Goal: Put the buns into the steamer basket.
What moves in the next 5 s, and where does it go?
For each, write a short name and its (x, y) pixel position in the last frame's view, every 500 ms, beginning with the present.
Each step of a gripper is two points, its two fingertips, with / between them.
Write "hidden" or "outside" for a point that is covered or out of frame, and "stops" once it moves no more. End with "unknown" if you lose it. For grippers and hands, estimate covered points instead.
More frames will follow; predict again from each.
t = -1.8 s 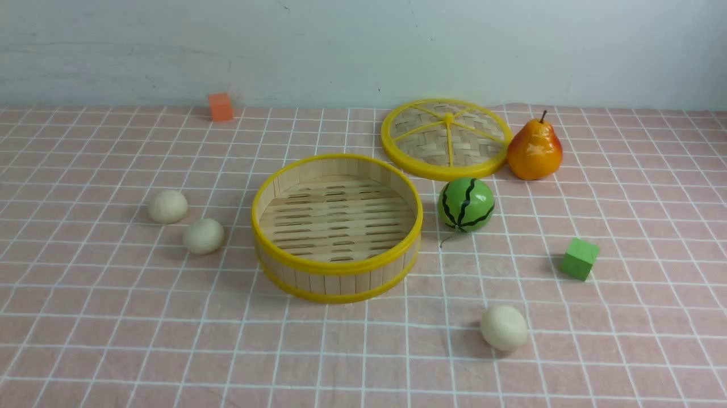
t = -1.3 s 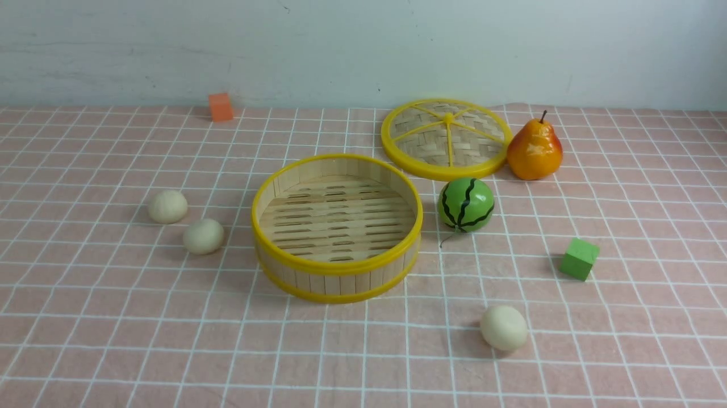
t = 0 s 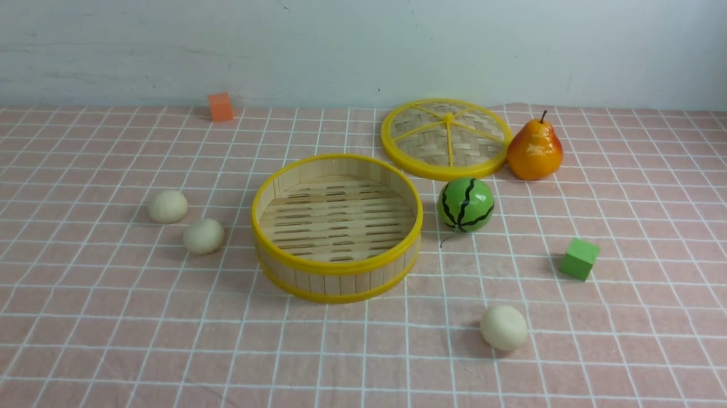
white bun: (168, 206) (168, 206) (168, 206) (170, 207) (172, 207) (176, 196) (265, 207) (304, 211) (299, 212) stops
robot's left gripper: outside outside (113, 141)/(113, 141) (152, 186)/(191, 182) (149, 205)/(183, 200) (180, 176)/(181, 176) (295, 175)/(297, 175) (298, 216)/(328, 211) (237, 123)/(279, 122) (202, 228)/(220, 225) (193, 203)/(206, 201)
robot's right gripper: outside outside (681, 332)/(683, 332) (677, 322)/(679, 322) (674, 314)/(677, 314) (672, 311)/(676, 310) (671, 310)/(675, 309) stops

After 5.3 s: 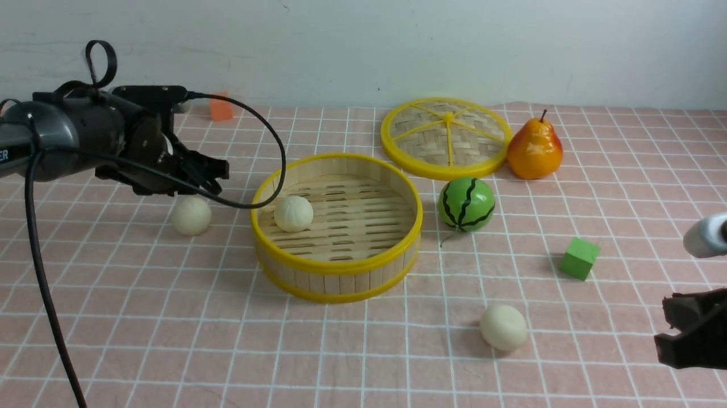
white bun: (191, 215) (186, 211) (184, 210) (205, 200) (301, 168) (324, 203) (346, 215) (358, 213) stops
white bun: (503, 328) (503, 328) (503, 328) (503, 328) (503, 328) (503, 328) (503, 328) (503, 328) (503, 328) (504, 322) (509, 309)
robot's left gripper: (183, 183)/(204, 182) (178, 181)/(210, 178) (181, 207)/(218, 199) (197, 187)/(198, 186) (319, 169)/(320, 169) (343, 207)/(346, 207) (333, 195)/(366, 198) (334, 151)/(369, 152) (276, 62)/(292, 63) (132, 234)/(132, 234) (43, 335)/(43, 335)
robot's right gripper: (667, 309)/(675, 307) (667, 309)/(676, 307) (666, 311)/(676, 308) (666, 311)/(676, 308) (665, 310)/(676, 307) (664, 309)/(676, 306) (663, 310)/(674, 306) (660, 310)/(672, 307) (625, 332)/(644, 327) (478, 333)/(490, 328) (530, 294)/(533, 293)

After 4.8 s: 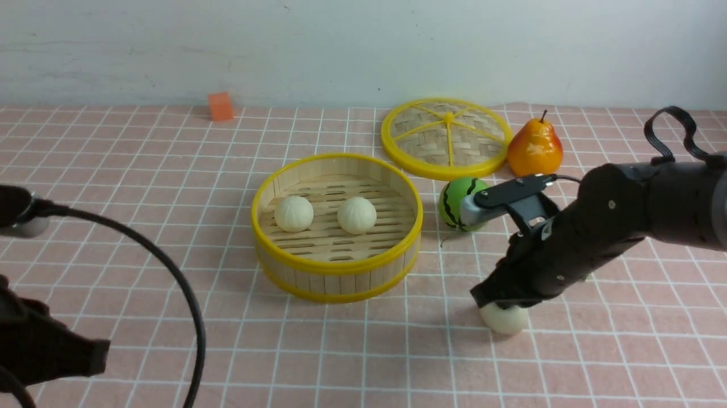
white bun: (504, 313) (517, 304) (526, 306) (537, 297) (540, 292) (535, 293) (529, 294) (470, 223) (402, 198) (392, 215) (393, 218)
robot's left gripper: (62, 332)/(62, 332) (63, 328)/(63, 328) (75, 317)/(75, 317) (75, 314)/(75, 314) (76, 313)/(77, 313) (77, 311)/(79, 311) (78, 308)/(80, 308) (77, 308)/(81, 308) (80, 308)/(85, 308) stops
robot's right gripper: (491, 303)/(491, 303) (529, 252)/(542, 246) (497, 316)/(511, 308) (503, 289)/(536, 270) (504, 303)/(543, 284) (516, 299)/(557, 281) (512, 305)/(549, 294) (522, 260)/(524, 259) (386, 196)/(389, 194) (374, 218)/(398, 209) (371, 192)/(405, 178)

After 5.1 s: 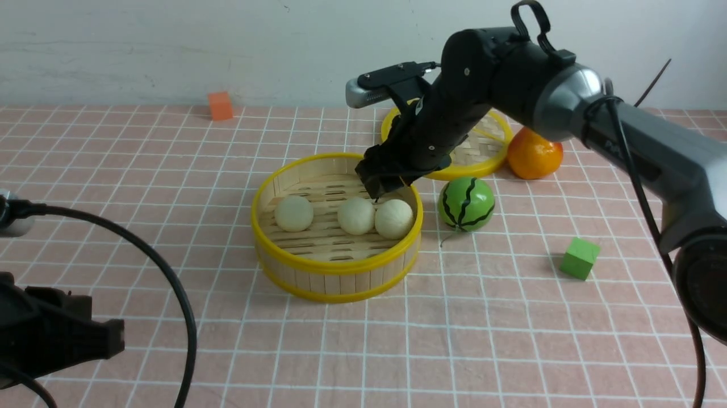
robot's left gripper: (81, 308)/(89, 308) (81, 308)/(90, 308) (71, 301)/(82, 301) (26, 285)/(38, 284) outside outside outside outside outside outside outside
robot's right gripper: (369, 191)/(400, 178) (364, 200)/(372, 196) (340, 208)/(341, 207) (357, 141)/(359, 140) (593, 106)/(594, 105) outside outside outside outside stops

